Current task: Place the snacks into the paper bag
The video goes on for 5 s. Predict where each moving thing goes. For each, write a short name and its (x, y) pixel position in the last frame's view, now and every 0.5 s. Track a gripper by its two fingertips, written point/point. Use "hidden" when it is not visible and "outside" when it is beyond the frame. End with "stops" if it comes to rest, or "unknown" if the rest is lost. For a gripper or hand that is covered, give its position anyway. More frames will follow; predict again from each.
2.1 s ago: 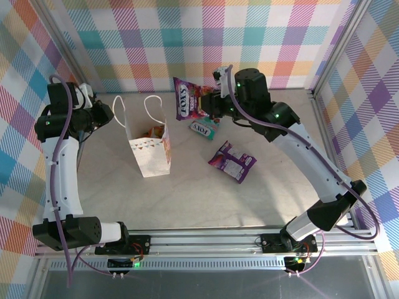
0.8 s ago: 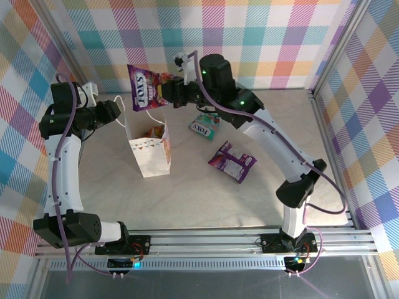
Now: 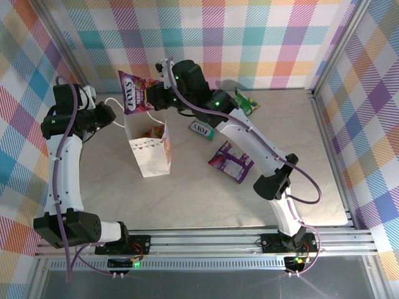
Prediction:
purple Fox's candy packet: (142, 93) (139, 103) (138, 111) (143, 111) (145, 111) hidden hidden hidden (152, 133) stops
robot's left gripper: (110, 116)/(112, 115) (110, 116)/(112, 115) (110, 118)/(112, 116) (110, 118)/(112, 116) (109, 118)/(111, 116) (110, 118)/(112, 117) (110, 120)/(112, 118) (110, 120)/(112, 119) (111, 122)/(112, 121) stops
robot's right gripper: (146, 93)/(148, 93) (145, 103)/(147, 103) (144, 110)/(146, 109) (149, 113)/(151, 113) (153, 108)/(156, 107) (146, 115)/(149, 114) (143, 121)/(149, 119) (145, 122)/(151, 119) (176, 113)/(184, 111) (221, 119)/(231, 120) (235, 129)/(251, 135)

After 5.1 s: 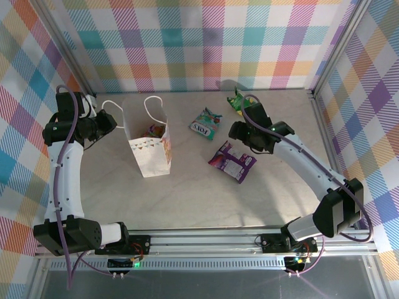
purple candy packet with white label: (233, 162) (233, 162) (233, 162) (233, 162) (233, 162) (233, 162) (232, 160) (232, 158) (234, 156) (233, 148) (229, 136)
robot's left gripper: (112, 125)/(114, 123) (112, 127)/(115, 126) (113, 129)/(115, 128) (113, 129)/(115, 128) (112, 130)/(115, 129) (112, 132)/(115, 130) (112, 132)/(115, 130) (112, 132)/(115, 130) (112, 132)/(114, 130) (112, 131)/(115, 128) (118, 131)/(124, 126)
robot's right gripper: (235, 133)/(252, 140) (236, 154)/(253, 166) (229, 161)/(246, 174) (228, 166)/(245, 178) (230, 170)/(243, 178) (232, 170)/(241, 176) (233, 168)/(239, 171) (236, 167)/(239, 169) (238, 164)/(240, 165) (237, 154)/(239, 155) (232, 143)/(234, 143)

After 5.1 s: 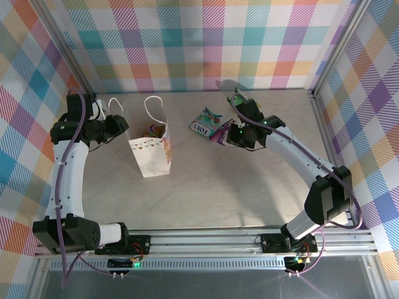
purple candy packet with white label: (228, 134) (215, 123) (206, 107) (190, 96) (169, 86) (152, 93) (145, 92) (136, 101) (135, 108) (139, 112) (146, 108)
robot's right gripper: (229, 140)/(232, 141) (218, 131)/(220, 131) (210, 118)/(212, 118) (200, 111)/(202, 110) (177, 101)/(179, 100) (157, 109)/(160, 107) (148, 109)/(151, 107) (145, 113)/(148, 111) (146, 119)/(148, 117) (155, 118)/(158, 117) (161, 115)/(165, 112)

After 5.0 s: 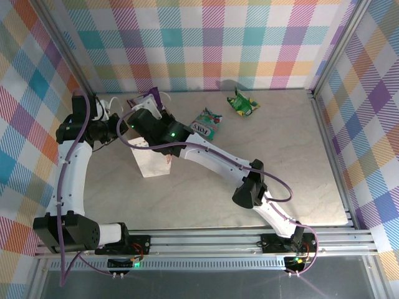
purple candy packet with white label: (146, 108) (144, 110) hidden hidden (143, 126) stops
robot's right gripper: (161, 114)/(165, 112) (159, 117)/(163, 114) (156, 125)/(162, 120) (156, 125)/(164, 119) (161, 123)/(168, 117) (184, 123)/(194, 118) (216, 123)/(226, 122) (227, 122)/(235, 126) (222, 127)/(231, 132) (214, 125)/(224, 133) (210, 123)/(223, 131)

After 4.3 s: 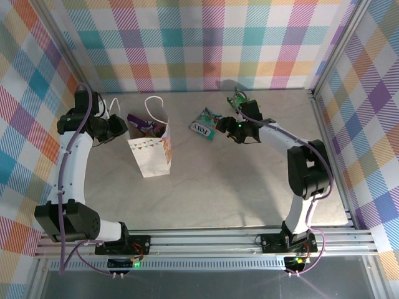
teal Fox's candy packet: (206, 124) (206, 124) (206, 124) (206, 124) (206, 125) (209, 126) (211, 125) (211, 120) (211, 115) (210, 109) (203, 103)
robot's left gripper: (121, 132)/(125, 129) (120, 132)/(124, 129) (120, 132)/(124, 129) (120, 131)/(124, 129) (119, 131)/(124, 129) (120, 131)/(124, 128) (120, 130)/(125, 127) (121, 124)/(126, 120) (122, 122)/(126, 119) (124, 123)/(127, 121) (126, 124)/(128, 122)
robot's right gripper: (217, 129)/(227, 135) (211, 123)/(223, 131) (209, 121)/(222, 130) (207, 121)/(220, 129) (208, 121)/(216, 127) (211, 123)/(215, 126) (217, 128)/(219, 130) (219, 127)/(221, 128) (216, 115)/(219, 116) (213, 108)/(216, 108) (208, 108)/(210, 108)

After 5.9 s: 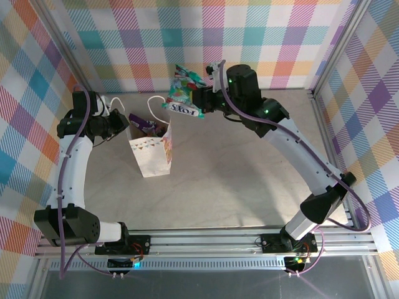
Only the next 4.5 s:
teal Fox's candy packet: (186, 92) (164, 98) (147, 102) (140, 105) (139, 109) (142, 112) (146, 115) (143, 122) (138, 129) (137, 131)
robot's right gripper: (191, 94)/(194, 94) (169, 97)/(171, 96) (152, 102)/(154, 101) (144, 107)/(146, 107) (140, 110)/(141, 110) (139, 112)/(142, 112) (150, 115)/(152, 115) (153, 118)/(156, 116) (150, 115)/(157, 111) (158, 115)/(165, 112)

